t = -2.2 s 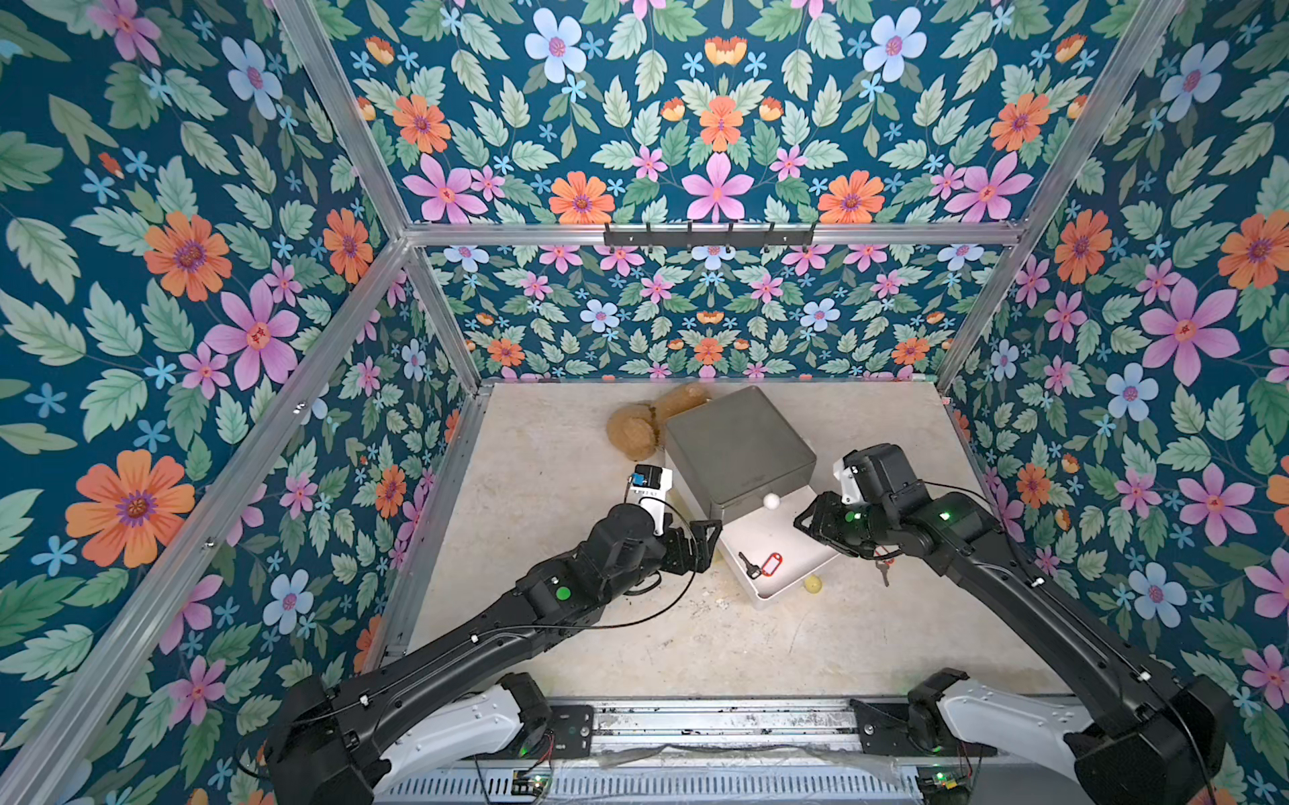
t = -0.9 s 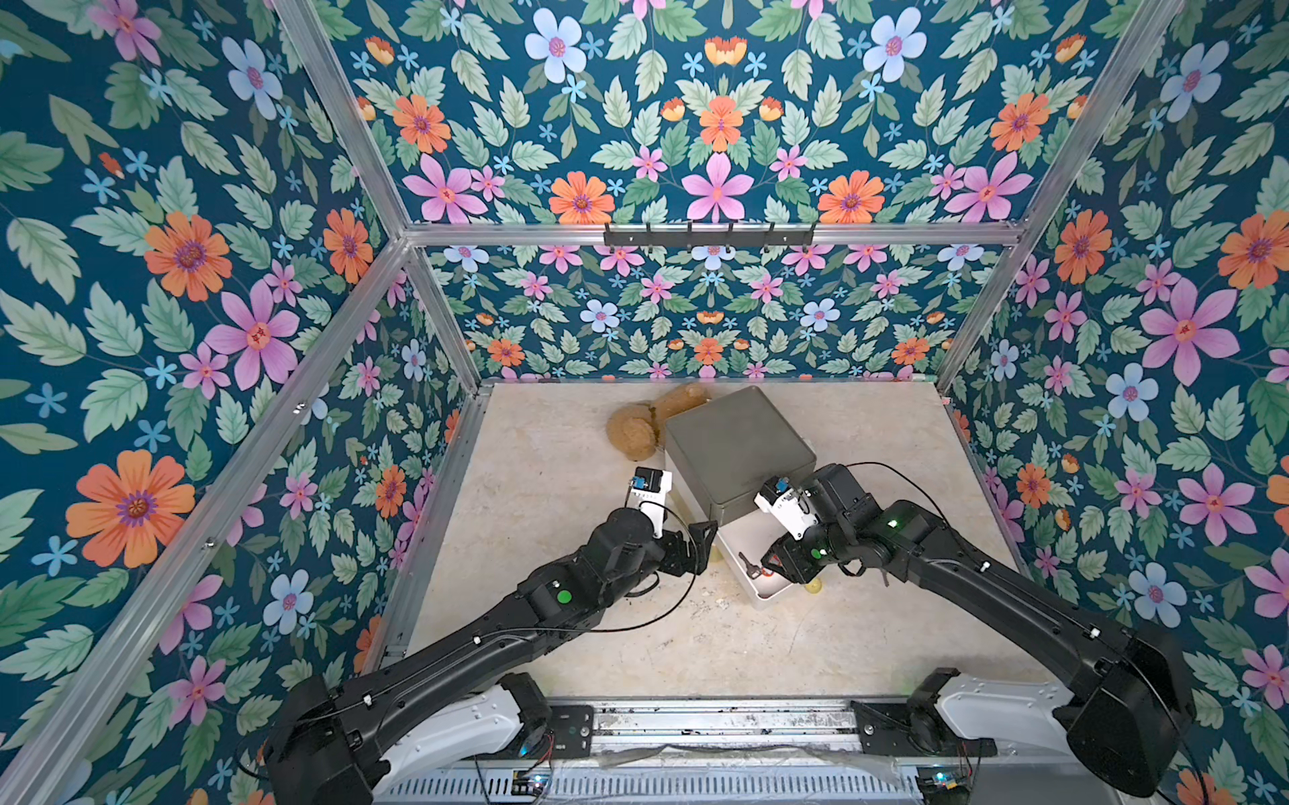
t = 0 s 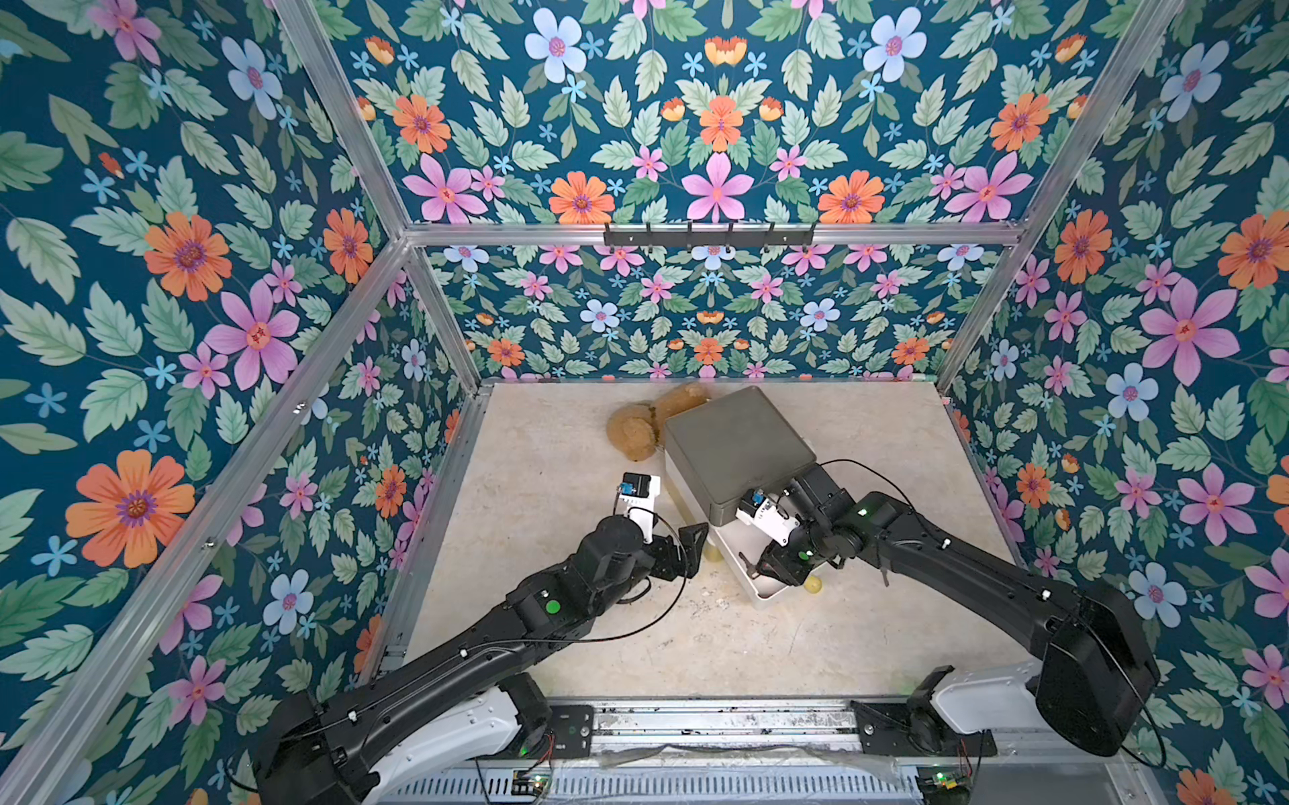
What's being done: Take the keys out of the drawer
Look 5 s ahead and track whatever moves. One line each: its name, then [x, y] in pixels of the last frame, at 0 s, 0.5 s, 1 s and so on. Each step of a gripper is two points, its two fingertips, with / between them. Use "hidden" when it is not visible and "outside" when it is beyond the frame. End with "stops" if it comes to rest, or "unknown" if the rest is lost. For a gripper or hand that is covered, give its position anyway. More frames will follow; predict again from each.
key with red tag: [759, 568] [762, 569] [763, 568] [764, 555] [772, 544] [787, 522] [817, 496] [859, 522] [892, 558] [907, 587] [883, 582]
left gripper: [709, 523]/[699, 551] [704, 525]/[695, 553] [701, 525]/[693, 553] [701, 525]/[693, 553] [701, 523]/[693, 553] [704, 522]/[696, 552] [716, 520]/[707, 550] [736, 524]/[724, 553] [760, 538]/[747, 565] [784, 558]/[769, 584] [785, 560]/[771, 585]
right gripper: [755, 568]/[765, 576] [755, 569]/[764, 577] [758, 566]/[765, 573] [766, 550]/[770, 557] [771, 536]/[777, 542] [788, 512]/[792, 520] [822, 486]/[823, 496] [858, 512]/[860, 522] [885, 544]/[891, 556] [897, 563]/[905, 581] [882, 561]/[887, 579]

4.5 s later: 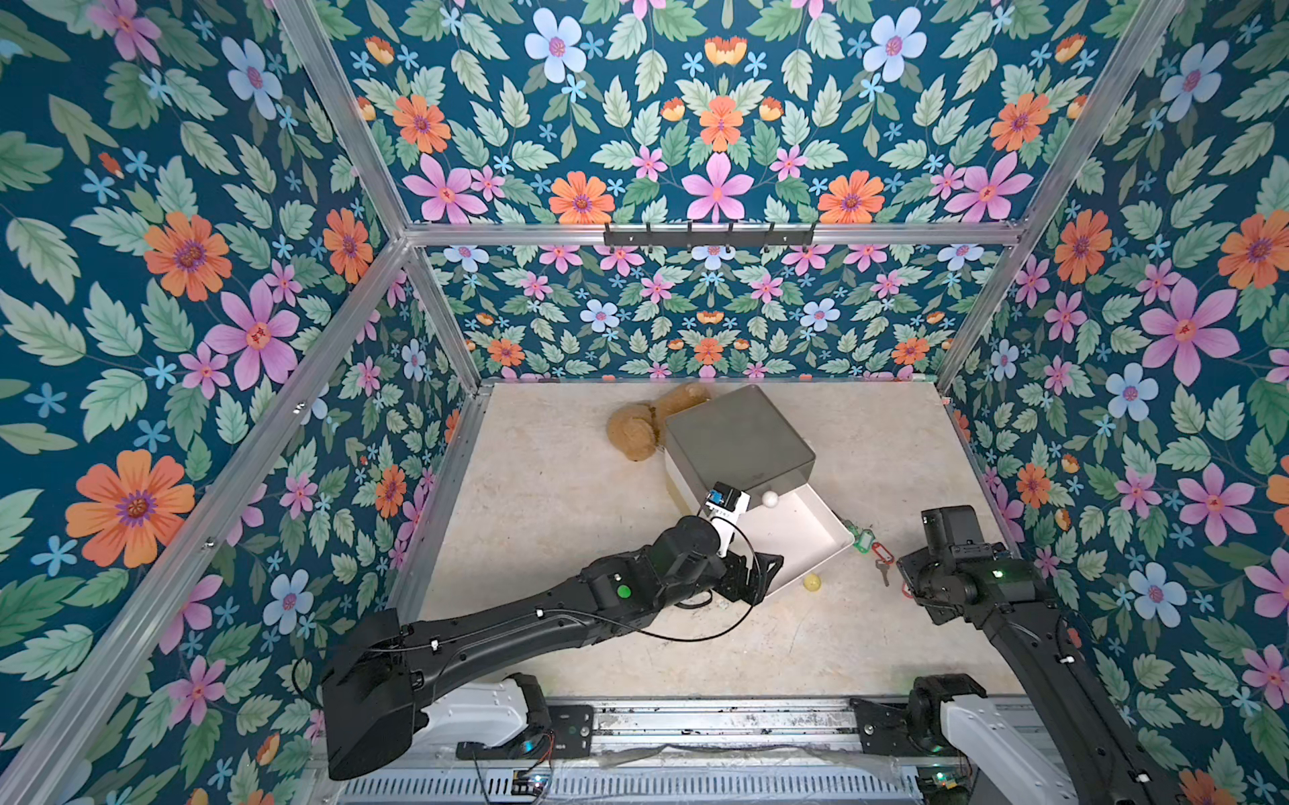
key with red tag: [908, 588] [885, 582] stops
left gripper: [783, 557]/[769, 584] [785, 560]/[771, 585] [786, 561]/[771, 586] [786, 561]/[771, 586] [785, 561]/[770, 585] [782, 560]/[768, 585] [779, 558]/[765, 584] [773, 554]/[760, 581] [767, 548]/[754, 577] [760, 516]/[747, 544] [751, 461]/[739, 485]
right gripper: [898, 563]/[906, 582] [883, 561]/[888, 579] [883, 559]/[887, 578] [893, 559]/[897, 580] [894, 554]/[899, 579] [892, 549]/[900, 576] [891, 544]/[902, 573] [882, 523]/[892, 554] [860, 496]/[867, 525] [841, 495]/[848, 519] [828, 509]/[836, 531]

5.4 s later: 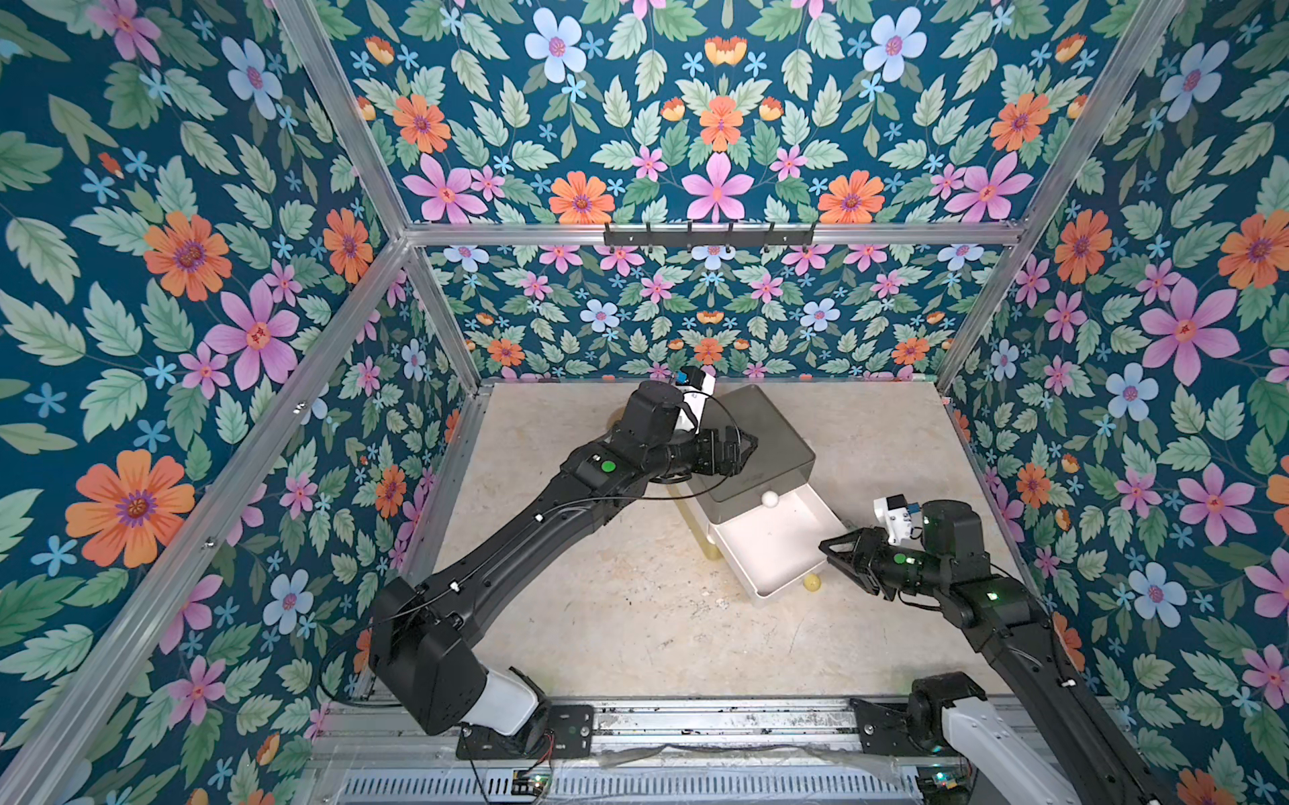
white drawer with yellow knob: [779, 539] [779, 539] [778, 537] [772, 527] [761, 512] [753, 501] [747, 493] stops
left gripper: [757, 437]/[749, 455] [764, 441]/[756, 456] [768, 445]/[760, 459] [769, 445]/[761, 459] [764, 445]/[756, 460] [753, 439]/[743, 459] [731, 459]/[720, 482] [711, 477]/[699, 503] [701, 484]/[691, 510] [698, 482]/[688, 506] [715, 448]/[705, 470]
right gripper: [818, 543]/[828, 557] [820, 559]/[829, 569] [822, 563]/[830, 571] [813, 553]/[821, 561] [797, 538]/[806, 546] [790, 525]/[798, 533] [782, 519]/[790, 527] [775, 513]/[783, 521] [774, 514]/[782, 522] [779, 516]/[788, 528] [787, 525]/[799, 543]

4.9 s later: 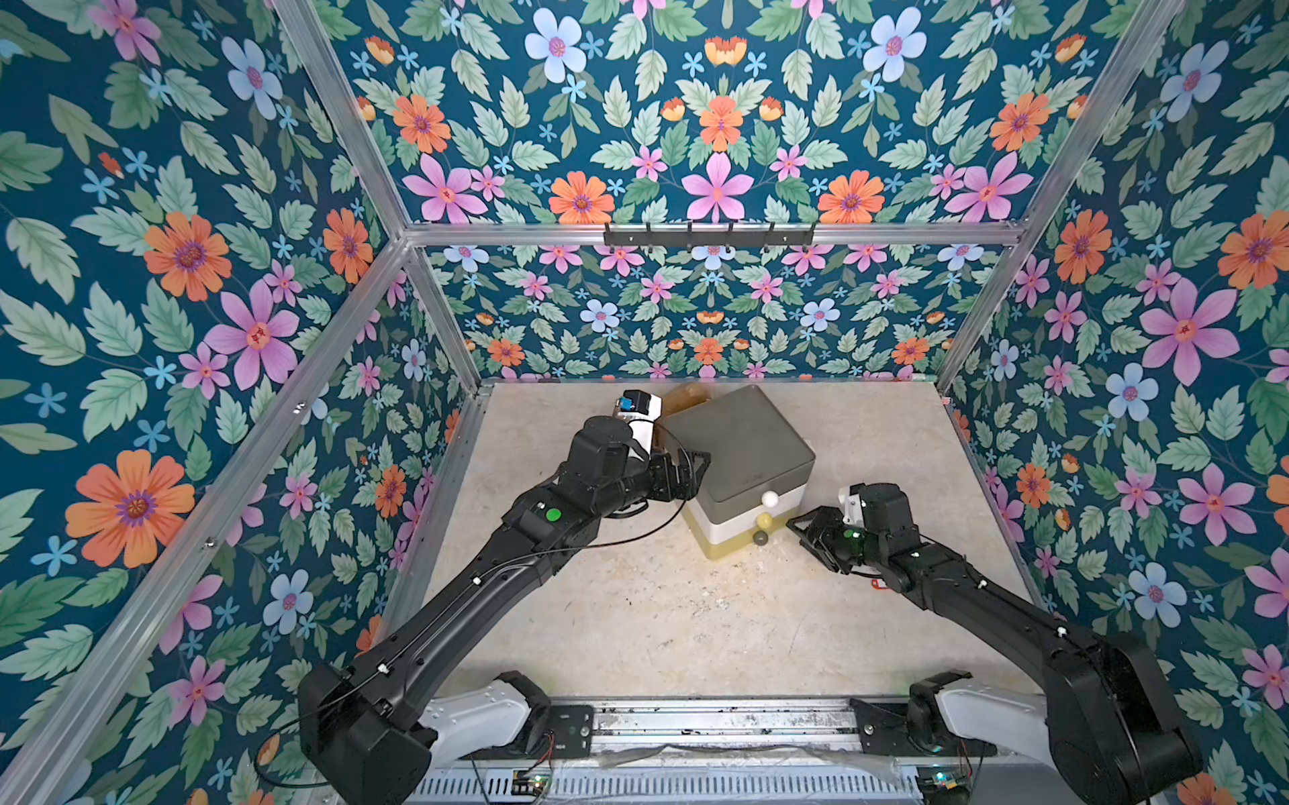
yellow drawer with grey knob: [737, 505] [737, 505] [737, 505] [737, 505] [740, 508] [751, 523] [767, 547] [773, 557] stops
left gripper: [711, 455]/[701, 477] [730, 435]/[719, 454] [744, 438]/[731, 455] [747, 443]/[735, 459] [747, 442]/[735, 459] [747, 441]/[735, 459] stops
right gripper: [787, 521]/[800, 539] [779, 530]/[790, 549] [763, 530]/[772, 547] [753, 532]/[761, 545] [754, 537]/[760, 545] [769, 555]/[775, 563] [787, 578]/[794, 586] [796, 590]/[802, 598] [800, 593]/[807, 603] stops

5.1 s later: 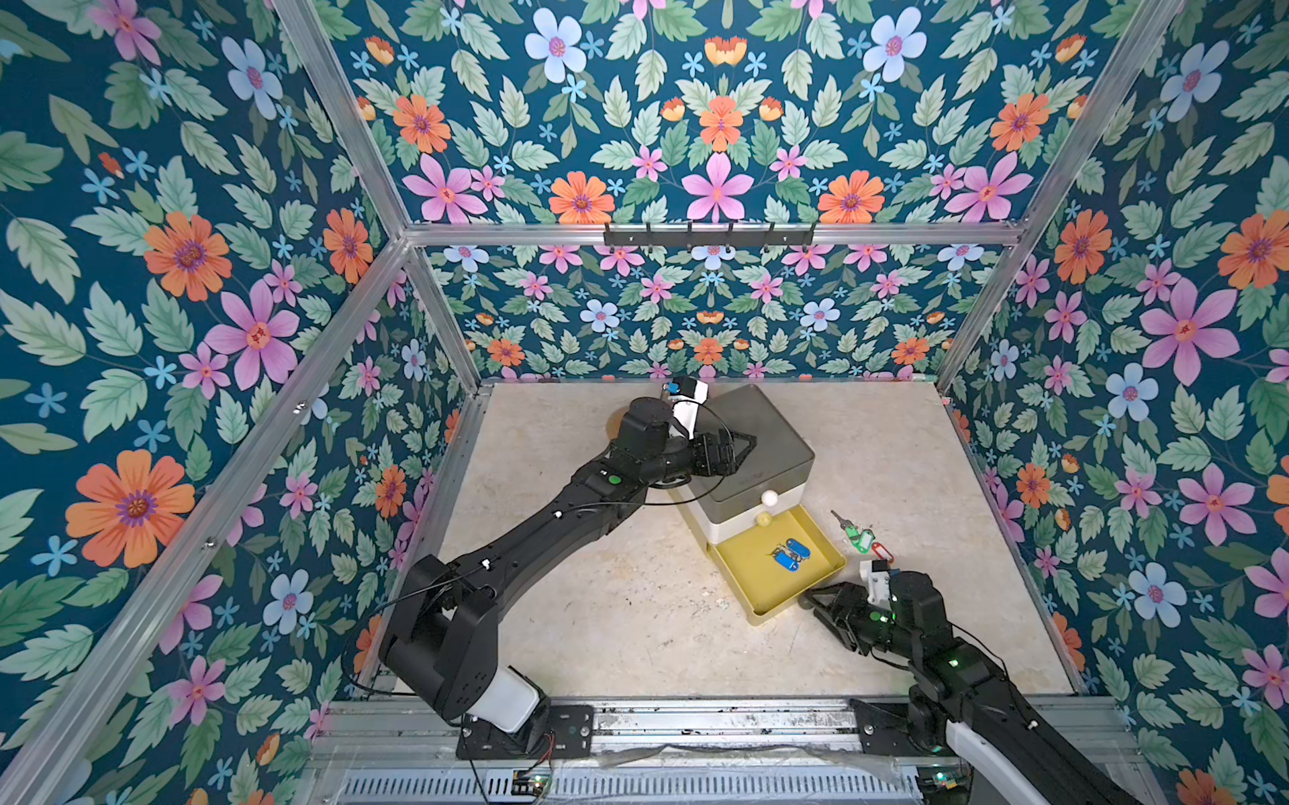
left gripper: [757, 439]/[745, 457] [751, 443]/[739, 463] [718, 463]/[708, 487] [698, 487]/[688, 512] [690, 504]/[682, 527] [692, 508]/[683, 530] [694, 508]/[685, 529] [696, 506]/[688, 526] [695, 508]/[687, 529] [694, 509]/[686, 531] [702, 517]/[694, 538]
right gripper: [804, 592]/[812, 608] [808, 574]/[820, 592] [792, 556]/[804, 570] [779, 552]/[792, 563] [784, 549]/[790, 567] [787, 550]/[788, 578] [783, 549]/[783, 576] [778, 535]/[775, 561] [779, 527]/[774, 552] [791, 527]/[784, 550] [796, 527]/[788, 548]

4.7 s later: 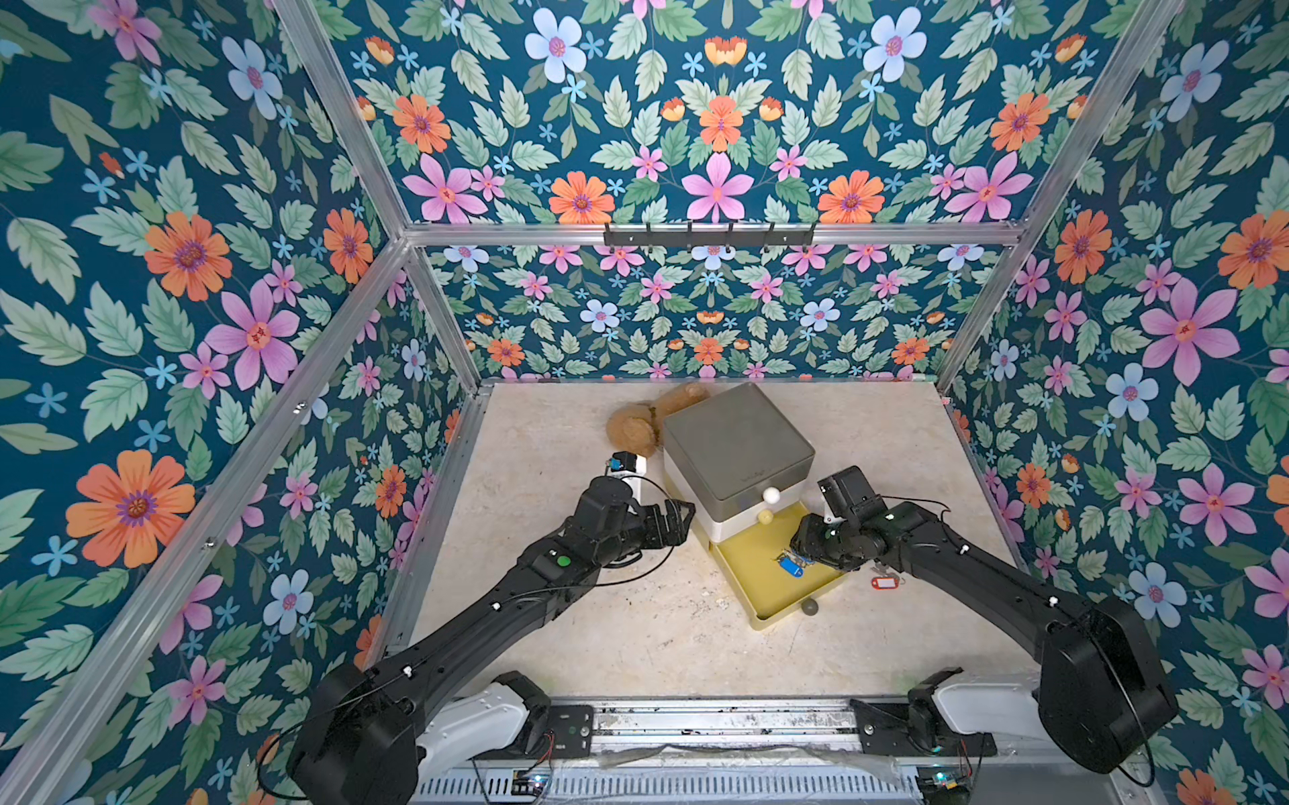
left gripper: [695, 507]/[687, 529] [707, 524]/[698, 544] [715, 545]/[706, 565] [715, 540]/[705, 563] [714, 540]/[704, 564] [714, 544]/[704, 567] [712, 548]/[703, 571] [710, 551]/[700, 574] stops
right gripper: [798, 527]/[790, 549] [794, 527]/[786, 548] [794, 532]/[786, 552] [792, 537]/[786, 557] [788, 537]/[782, 557] [783, 537]/[779, 557] [779, 537]/[775, 557] [769, 545]/[775, 566] [768, 550]/[774, 569] stops

